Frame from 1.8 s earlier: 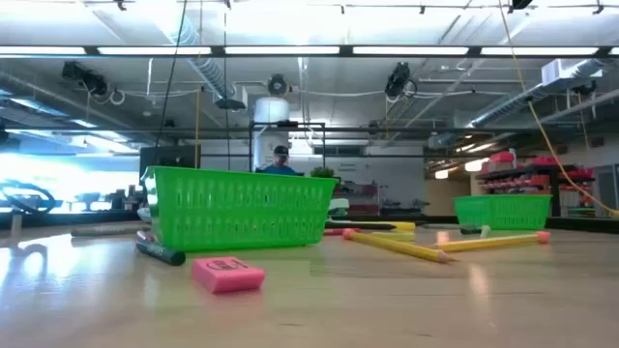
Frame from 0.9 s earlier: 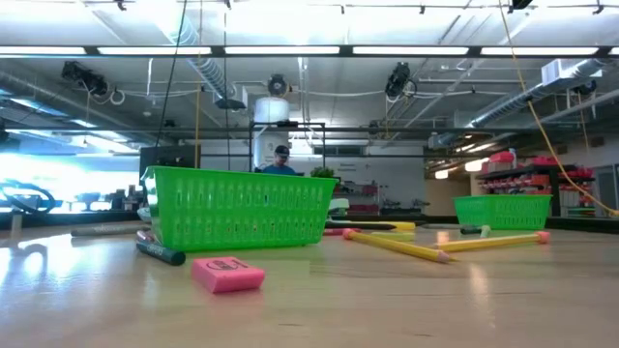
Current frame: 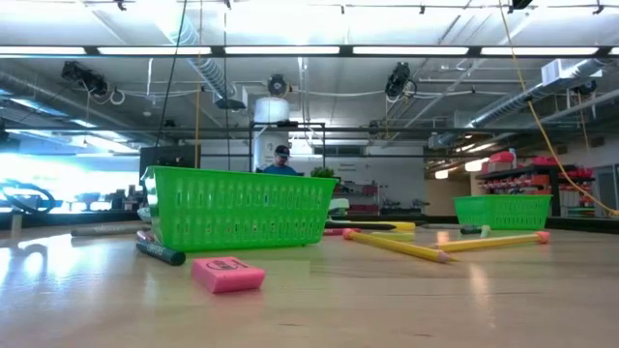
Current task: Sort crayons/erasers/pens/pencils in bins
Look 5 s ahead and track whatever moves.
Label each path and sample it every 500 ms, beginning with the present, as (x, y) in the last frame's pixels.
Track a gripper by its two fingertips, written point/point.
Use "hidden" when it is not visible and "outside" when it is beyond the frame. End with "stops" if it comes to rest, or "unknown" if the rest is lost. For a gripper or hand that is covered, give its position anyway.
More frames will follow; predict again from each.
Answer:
robot's left gripper: outside outside (226, 19)/(229, 10) outside outside outside (192, 58)/(196, 50) (147, 107)/(154, 101) (115, 146)/(118, 144) (106, 164)/(110, 162) (106, 190)/(121, 188)
robot's right gripper: outside outside outside outside outside outside (400, 6)/(401, 13) (408, 49)/(416, 70) (428, 73)/(437, 93) (440, 84)/(450, 102) (447, 91)/(457, 108)

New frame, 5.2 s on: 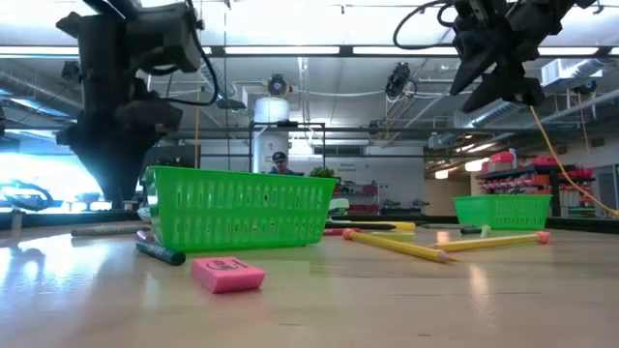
grey marker pen: (110, 230) (110, 230) (116, 232) (122, 233) (125, 234) (121, 233) (120, 233) (119, 233) (116, 215) (200, 152) hidden
robot's left gripper: (114, 200)/(129, 199) (102, 226)/(113, 230) (108, 233)/(119, 237) (129, 215)/(140, 216) (138, 220)/(147, 222) (134, 231)/(142, 233) (135, 237)/(136, 239) (135, 238)/(134, 238) (131, 215)/(131, 215) (214, 154)/(214, 153) (224, 171)/(226, 171)
robot's right gripper: (453, 97)/(464, 113) (460, 100)/(472, 117) (461, 101)/(473, 117) (463, 100)/(474, 117) (468, 101)/(479, 118) (474, 101)/(485, 118) (474, 101)/(485, 118) (480, 97)/(490, 116) (494, 87)/(504, 109) (511, 74)/(516, 100) (502, 89)/(508, 111)

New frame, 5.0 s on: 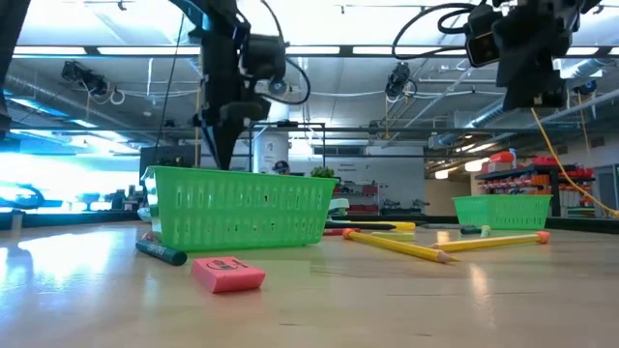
robot's left gripper: (224, 171)/(226, 171) (200, 193)/(201, 194) (214, 188)/(214, 188) (270, 135)/(271, 134) (290, 170)/(296, 167) (278, 208)/(290, 207) (276, 215)/(285, 216) (274, 228)/(281, 229) (278, 228)/(281, 229) (273, 228)/(274, 228) (312, 169)/(314, 168)
robot's right gripper: (502, 89)/(508, 111) (499, 101)/(509, 120) (493, 105)/(504, 122) (482, 106)/(492, 123) (447, 106)/(459, 120) (447, 106)/(459, 121) (447, 106)/(459, 121) (447, 107)/(459, 121) (446, 107)/(459, 121) (442, 102)/(454, 117) (443, 101)/(455, 116)

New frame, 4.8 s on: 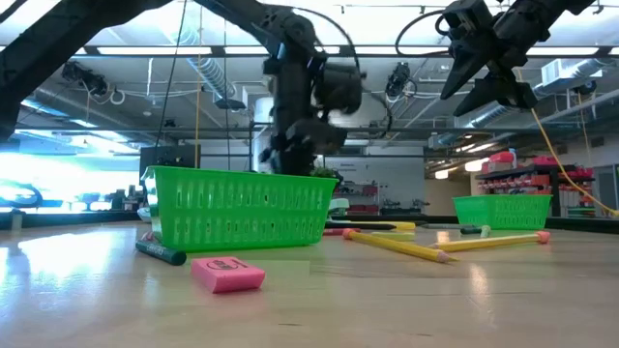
slim light grey pen: hidden (298, 152) (270, 137) (253, 129) hidden hidden hidden hidden hidden hidden hidden
robot's left gripper: (293, 202)/(294, 202) (305, 149)/(305, 149) (277, 134)/(277, 134) (237, 130)/(237, 130) (213, 113)/(213, 112) (215, 60)/(216, 58) (213, 29)/(213, 26) stops
robot's right gripper: (443, 101)/(455, 116) (443, 101)/(455, 116) (441, 102)/(453, 117) (438, 100)/(450, 115) (426, 94)/(431, 110) (344, 148)/(348, 152) (354, 196)/(355, 197) (365, 218)/(366, 218) (355, 225)/(356, 224) (351, 221)/(353, 220) (356, 233)/(358, 231)

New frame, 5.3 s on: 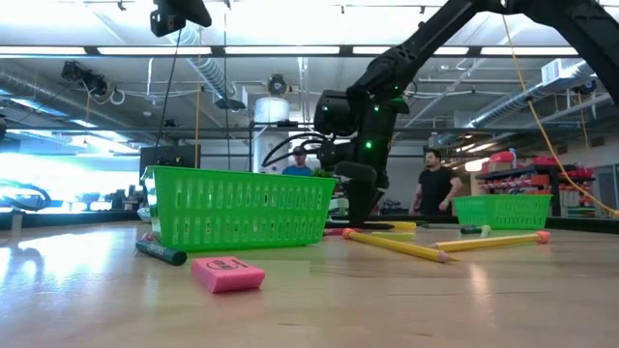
black pen: (359, 226) (363, 206) (399, 173) (471, 167) (495, 180) (492, 194) hidden hidden hidden hidden hidden
robot's left gripper: (210, 26)/(211, 24) (206, 30)/(206, 28) (213, 25)/(213, 24) (228, 13)/(228, 13) (232, 32)/(232, 31) (230, 39)/(231, 37) (230, 39)/(231, 37) (230, 38)/(231, 38) (247, 45)/(247, 45) (256, 41)/(256, 41) (256, 38)/(257, 37)
robot's right gripper: (356, 234)/(359, 233) (363, 224)/(365, 225) (389, 156)/(392, 157) (479, 165)/(482, 164) (496, 183)/(499, 183) (495, 197)/(498, 196) (500, 201)/(504, 200) (482, 180)/(488, 179) (421, 164)/(425, 165) (380, 198)/(387, 200) (377, 222)/(387, 223)

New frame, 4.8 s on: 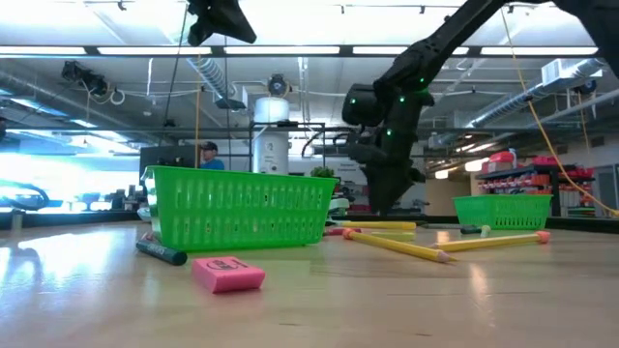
yellow highlighter pen: (385, 225) (380, 225) (385, 225) (389, 224) (418, 181) (448, 162) (477, 179) (506, 196) hidden hidden hidden
robot's right gripper: (373, 215)/(382, 217) (380, 223)/(390, 223) (392, 231)/(398, 232) (393, 227)/(398, 228) (411, 179)/(416, 180) (463, 159)/(467, 159) (503, 187)/(507, 187) (506, 202)/(511, 201) (500, 202)/(509, 201) (461, 173)/(472, 174) (387, 140)/(393, 143)

